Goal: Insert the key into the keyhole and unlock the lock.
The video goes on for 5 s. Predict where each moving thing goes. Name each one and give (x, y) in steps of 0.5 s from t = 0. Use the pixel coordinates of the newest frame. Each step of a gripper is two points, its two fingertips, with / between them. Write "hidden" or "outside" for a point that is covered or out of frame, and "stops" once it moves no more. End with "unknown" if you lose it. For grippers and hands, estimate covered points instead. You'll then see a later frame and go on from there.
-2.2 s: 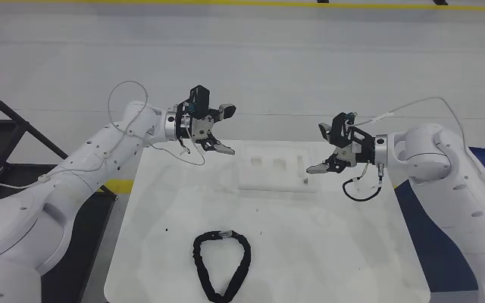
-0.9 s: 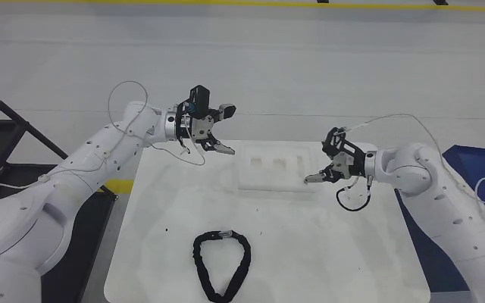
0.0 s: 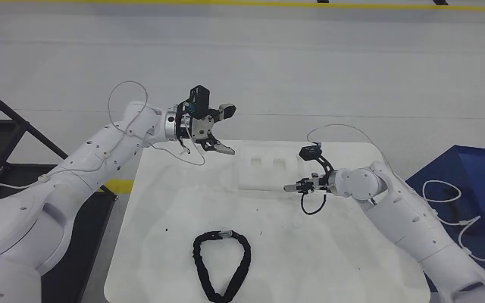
robot's right gripper: (283, 189)/(310, 181) (286, 178)/(317, 176) (286, 179)/(317, 176) (286, 184)/(320, 179) (291, 183)/(312, 181) (297, 181)/(308, 181) (294, 182)/(311, 182) (300, 182)/(306, 182) (304, 177)/(304, 177) (299, 174)/(300, 174) (292, 178)/(293, 178)

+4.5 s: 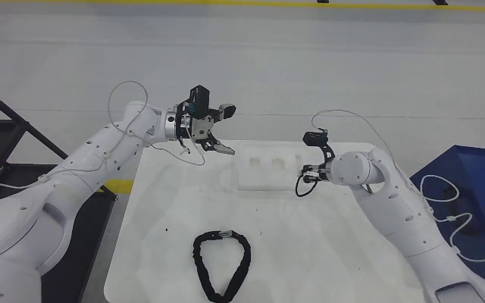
small silver key: (302, 172) (306, 173) (310, 173) stops
black chain lock: (222, 264) (222, 264) (222, 264) (222, 264) (222, 264) (222, 264) (222, 264) (222, 264) (222, 264) (223, 265) (227, 255)
robot's left gripper: (235, 109)/(234, 156) (235, 109)/(234, 156) (235, 109)/(234, 156) (238, 138)/(236, 182) (235, 185)/(226, 227) (234, 209)/(222, 250) (235, 209)/(223, 251) (224, 209)/(217, 253) (225, 216)/(220, 256) (226, 235)/(225, 240) (236, 225)/(235, 227)
robot's right gripper: (299, 174)/(300, 174) (292, 178)/(293, 178) (314, 173)/(314, 173) stops

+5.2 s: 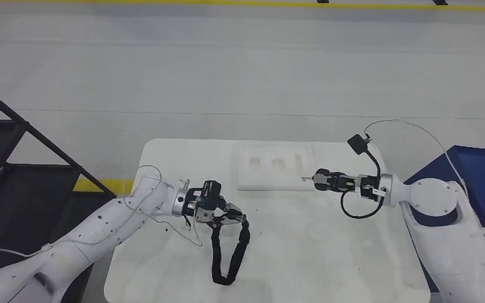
small silver key: (311, 178) (301, 197) (302, 196) (304, 196) (304, 197) (300, 199) (299, 197) stops
black chain lock: (230, 248) (254, 226) (260, 221) (265, 216) (269, 215) stops
robot's left gripper: (241, 218)/(241, 220) (265, 206)/(264, 208) (272, 199)/(272, 201) (274, 197)/(273, 199) (284, 194)/(284, 196) (289, 197)/(289, 198) stops
robot's right gripper: (311, 178)/(311, 178) (301, 197)/(302, 197) (303, 195)/(303, 195) (303, 193)/(303, 193) (304, 199)/(305, 198) (300, 200)/(300, 200) (299, 198)/(300, 197) (299, 198)/(300, 197) (297, 198)/(298, 198) (297, 197)/(297, 196) (293, 196)/(294, 196)

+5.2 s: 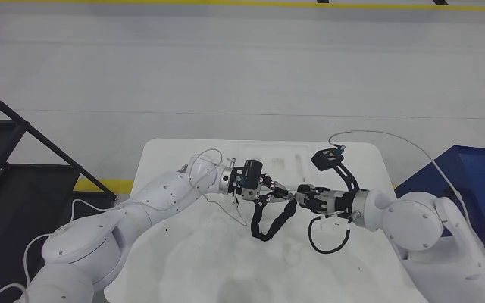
small silver key: (296, 196) (293, 196) (291, 197) (295, 206) (303, 220) (311, 234) (322, 227) stops
black chain lock: (272, 215) (272, 215) (271, 215) (269, 214) (266, 211) (262, 209) (254, 210) (246, 210) stops
robot's left gripper: (288, 197)/(288, 198) (288, 197)/(288, 199) (288, 197)/(287, 198) (288, 198)/(287, 200) (286, 195)/(285, 197) (272, 183)/(272, 184) (261, 185)/(260, 187) (249, 186)/(248, 187) stops
robot's right gripper: (293, 196)/(294, 195) (291, 195)/(292, 195) (289, 196)/(289, 195) (287, 196)/(288, 196) (286, 192)/(287, 192) (290, 183)/(291, 183) (314, 198)/(315, 198) (324, 221)/(333, 221) (318, 228)/(333, 229) (318, 221)/(332, 224) (320, 225)/(335, 229)

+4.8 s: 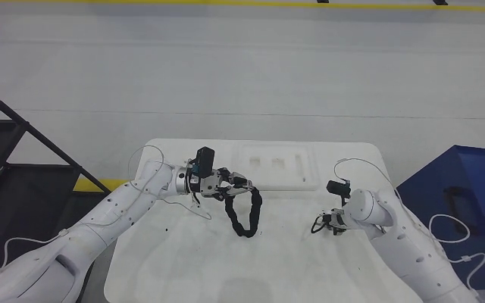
small silver key: (324, 226) (324, 226) (324, 226) (321, 224) (312, 211) (311, 189) (311, 174) (312, 172) (311, 176) (306, 178) (304, 178)
robot's right gripper: (318, 224)/(333, 228) (319, 223)/(333, 227) (322, 225)/(331, 227) (327, 224)/(327, 224) (315, 207)/(315, 207) (315, 181)/(316, 181) (321, 167)/(322, 167) (322, 167)/(322, 167) (326, 167)/(326, 167) (317, 163)/(317, 163) (311, 172)/(312, 172)

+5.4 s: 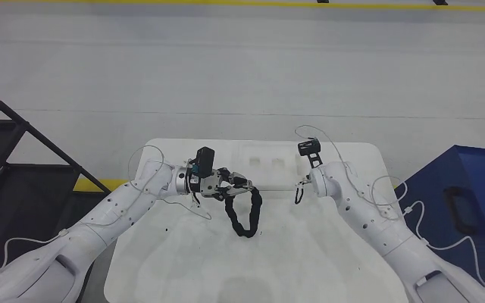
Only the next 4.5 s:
robot's right gripper: (314, 175)/(315, 175) (317, 176)/(317, 176) (315, 177)/(318, 177) (309, 178)/(323, 179) (305, 179)/(317, 179) (312, 178)/(313, 178) (314, 171)/(314, 171) (313, 164)/(313, 164) (308, 164)/(308, 164) (308, 165)/(308, 165)

